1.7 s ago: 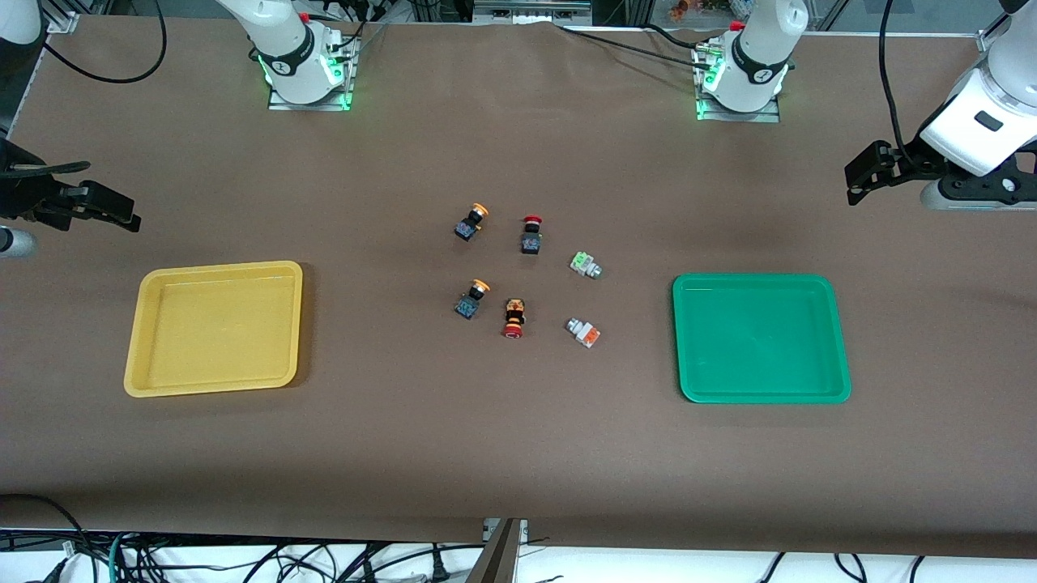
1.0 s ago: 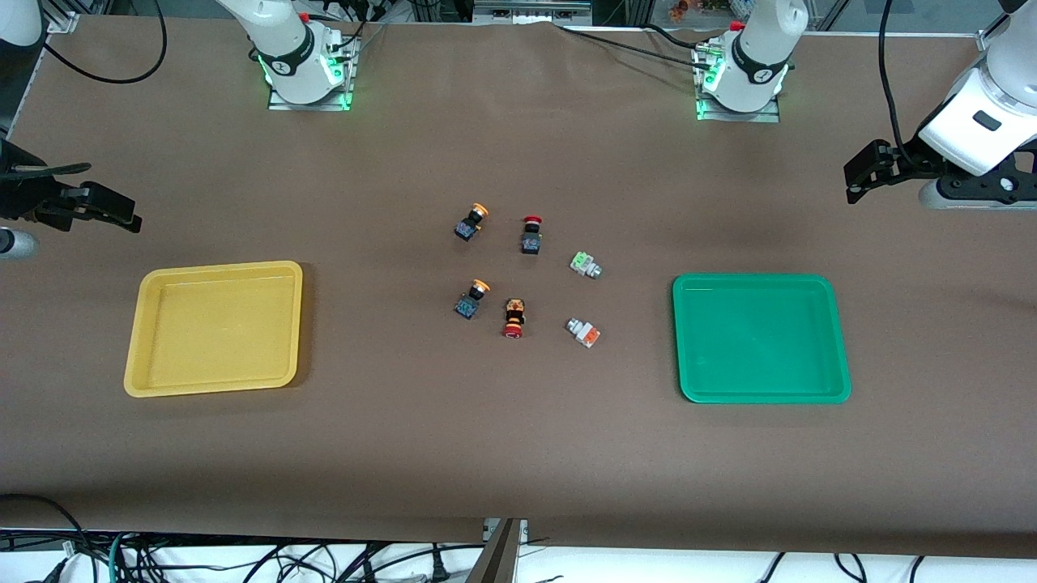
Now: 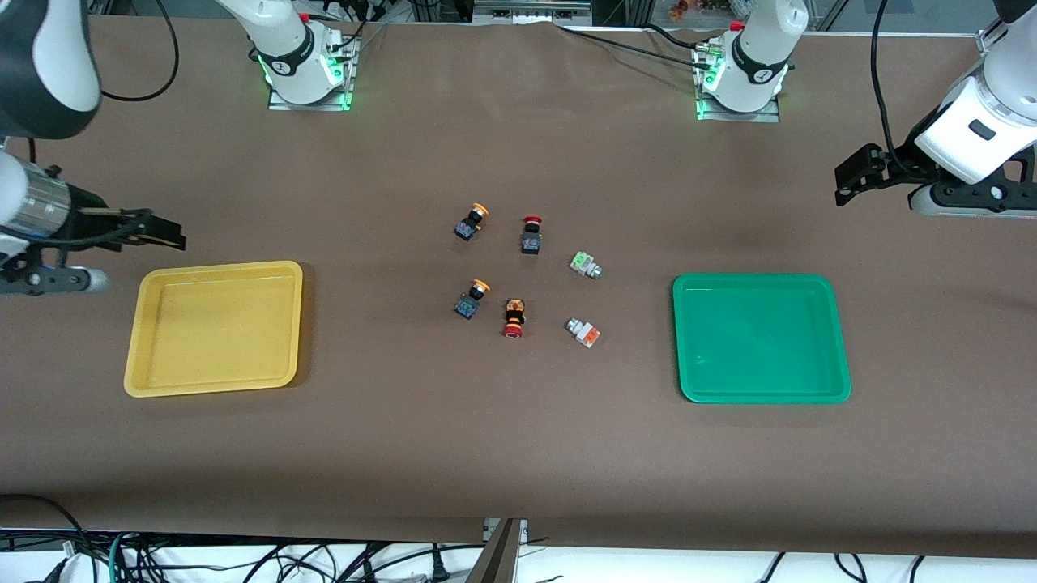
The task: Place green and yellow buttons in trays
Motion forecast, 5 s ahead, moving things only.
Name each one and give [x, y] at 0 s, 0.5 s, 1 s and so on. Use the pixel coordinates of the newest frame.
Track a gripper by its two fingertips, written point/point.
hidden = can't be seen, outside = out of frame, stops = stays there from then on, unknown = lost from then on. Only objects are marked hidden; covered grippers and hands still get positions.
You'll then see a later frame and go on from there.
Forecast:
yellow-capped black button: [472, 300] [472, 300] [472, 300] [472, 300] [472, 300] [469, 301] [395, 320] [265, 330] [204, 327] [203, 324] hidden
robot's left gripper: [839, 200]/[905, 203] [837, 204]/[903, 206] [840, 204]/[906, 206] [860, 207]/[926, 207] [860, 209]/[925, 208] [767, 229]/[824, 220] [670, 262]/[718, 244] [609, 263]/[646, 239] [573, 267]/[602, 240] [571, 269]/[597, 244] [577, 265]/[590, 253]
robot's right gripper: [124, 246]/[182, 245] [271, 276]/[322, 287] [388, 293]/[430, 312] [431, 296]/[471, 313] [450, 305]/[487, 321] [464, 309]/[480, 316] [387, 335]/[405, 340] [244, 344]/[266, 344] [184, 335]/[204, 334] [181, 336]/[215, 333] [242, 326]/[287, 330]

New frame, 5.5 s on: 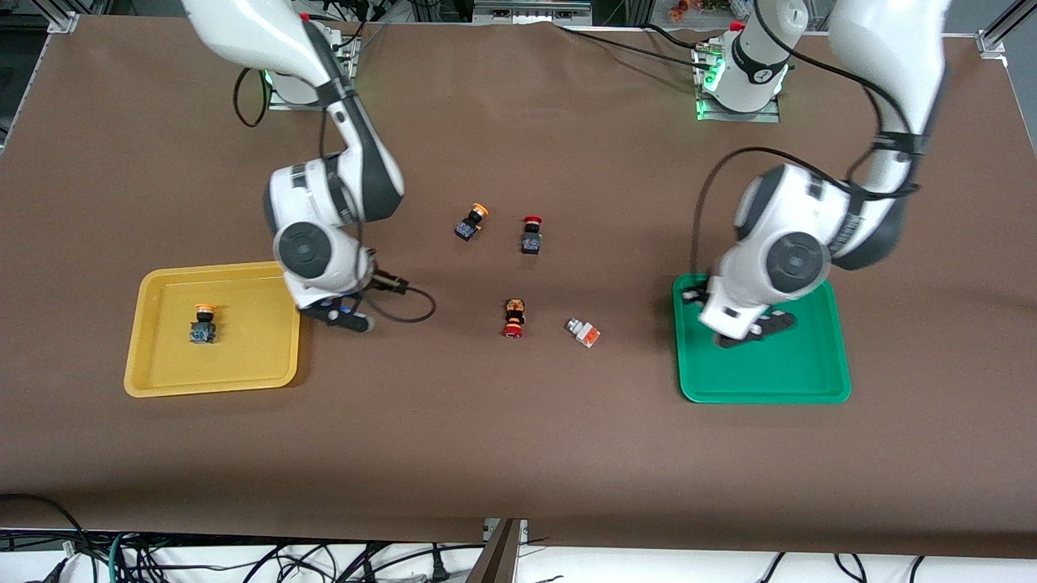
yellow-capped black button: [470, 222] [470, 222] [470, 222] [470, 222] [445, 238] [340, 283] [265, 315] stops
orange and white button: [583, 332] [583, 332] [583, 332] [583, 332] [583, 332] [583, 332] [583, 332] [590, 331] [680, 329] [716, 329] [742, 329]
robot's left gripper: [688, 292]/[708, 285] [762, 321]/[781, 318] [756, 332]/[792, 330] [672, 327]/[713, 311] [588, 327]/[622, 304] [578, 337]/[610, 312] [576, 341]/[606, 318] [586, 338]/[600, 327] [670, 339]/[688, 331] [727, 333]/[750, 327] [741, 329]/[788, 319]
robot's right gripper: [349, 275]/[391, 288] [422, 226]/[460, 243] [445, 213]/[480, 232] [449, 218]/[482, 236] [452, 236]/[468, 244] [312, 300]/[331, 304] [252, 323]/[271, 324] [195, 340]/[238, 340] [146, 327]/[200, 326] [102, 272]/[164, 265] [56, 218]/[123, 210]

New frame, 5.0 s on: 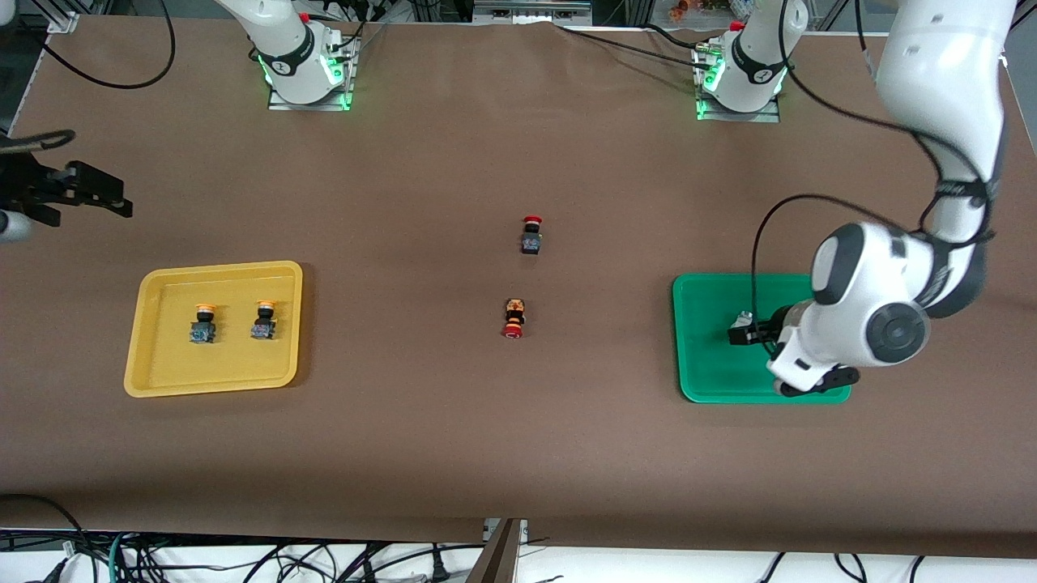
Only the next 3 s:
robot's left gripper: [738, 331]/[784, 321] [825, 275]/[885, 274] [853, 226]/[920, 229] [861, 216]/[925, 217] [851, 209]/[914, 208] stops
robot's right gripper: [60, 219]/[126, 211] [61, 190]/[130, 182] [72, 196]/[139, 189] stops

